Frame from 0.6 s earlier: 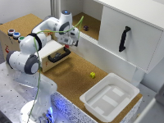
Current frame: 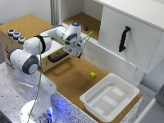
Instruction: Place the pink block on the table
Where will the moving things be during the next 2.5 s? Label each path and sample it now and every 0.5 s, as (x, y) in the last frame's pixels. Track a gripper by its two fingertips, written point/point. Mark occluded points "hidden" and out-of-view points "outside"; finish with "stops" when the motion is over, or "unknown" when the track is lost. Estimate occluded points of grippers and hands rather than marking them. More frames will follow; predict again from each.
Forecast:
gripper: (77, 52)/(74, 51) (82, 58)/(79, 56) (84, 63)/(82, 61) (86, 66)/(83, 64) (87, 66)/(85, 64) (88, 66)/(82, 62)

